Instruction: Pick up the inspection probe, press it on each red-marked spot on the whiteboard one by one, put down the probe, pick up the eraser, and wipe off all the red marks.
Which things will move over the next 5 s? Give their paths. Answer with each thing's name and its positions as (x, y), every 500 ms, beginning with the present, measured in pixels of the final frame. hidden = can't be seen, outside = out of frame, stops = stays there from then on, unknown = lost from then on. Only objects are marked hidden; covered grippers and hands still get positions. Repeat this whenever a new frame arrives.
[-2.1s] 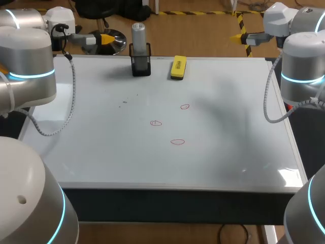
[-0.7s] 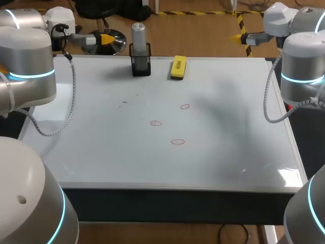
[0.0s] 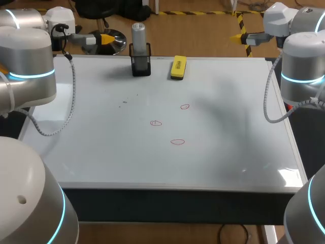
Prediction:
gray cylindrical inspection probe: (140, 47) (140, 47) (140, 47) (140, 47) (140, 47) (140, 47) (140, 47) (142, 46) (142, 40) (140, 34) (139, 28)
robot's left gripper: (96, 32) (98, 33) (111, 34) (125, 36) (139, 37) (148, 39) (149, 38) (148, 37) (148, 30) (147, 24) (147, 17)

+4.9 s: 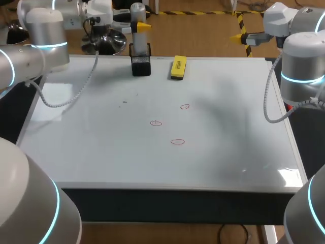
gray cylindrical inspection probe: (139, 29) (137, 22) (127, 36) (117, 49) (111, 54) (107, 58) (103, 60) stops
robot's left gripper: (147, 19) (145, 12) (135, 19) (125, 37) (113, 48) (111, 50) stops
robot's right gripper: (246, 27) (246, 27) (246, 27) (246, 27) (246, 27) (246, 27) (246, 27) (231, 21) (212, 19) (200, 24) (195, 33)

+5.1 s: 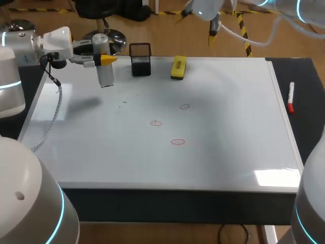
yellow whiteboard eraser: (178, 68) (178, 68) (178, 68) (178, 68) (178, 68) (178, 68) (178, 68) (178, 68) (180, 64) (185, 55) (202, 50)
robot's right gripper: (194, 34) (190, 42) (185, 45) (182, 50) (182, 58) (180, 59) (177, 61) (180, 66) (180, 64) (187, 53) (204, 46)

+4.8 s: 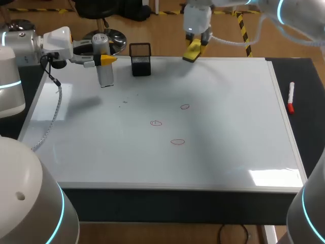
gray cylindrical inspection probe: (103, 60) (103, 60) (103, 60) (103, 60) (109, 62) (120, 66) (132, 76) (145, 90) (153, 98) (155, 101) (156, 101)
yellow whiteboard eraser: (193, 51) (214, 49) (231, 54) (239, 59) stops
robot's left gripper: (111, 50) (111, 50) (111, 50) (111, 50) (111, 50) (122, 51) (145, 67) (155, 82) (162, 89) (164, 92) (164, 93)
robot's right gripper: (196, 49) (218, 45) (237, 53) (245, 59) stops

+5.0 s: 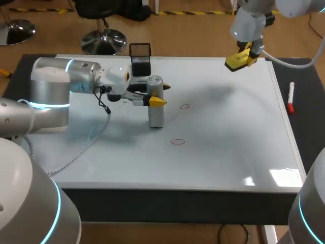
gray cylindrical inspection probe: (156, 101) (156, 101) (144, 85) (132, 70) (121, 63) (110, 58) (103, 55) stops
yellow whiteboard eraser: (240, 59) (240, 59) (240, 59) (240, 59) (240, 59) (240, 59) (235, 62) (222, 67) (204, 75) (172, 95) (148, 107)
robot's left gripper: (164, 93) (164, 92) (160, 80) (142, 61) (121, 47) (111, 44) stops
robot's right gripper: (245, 59) (245, 59) (245, 59) (245, 59) (245, 59) (245, 59) (245, 59) (238, 61) (209, 73) (177, 92) (153, 104)

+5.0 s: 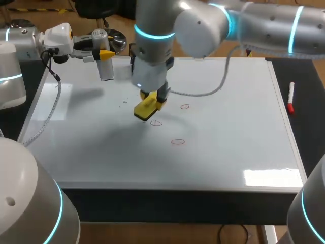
yellow whiteboard eraser: (148, 107) (146, 115) (146, 123) (147, 125) (152, 127) (156, 128) (155, 114) (153, 100) (186, 78) (217, 60) (236, 59)
robot's right gripper: (153, 104) (149, 112) (150, 118) (149, 121) (154, 123) (162, 125) (160, 113) (158, 95) (191, 69) (222, 59) (241, 58)

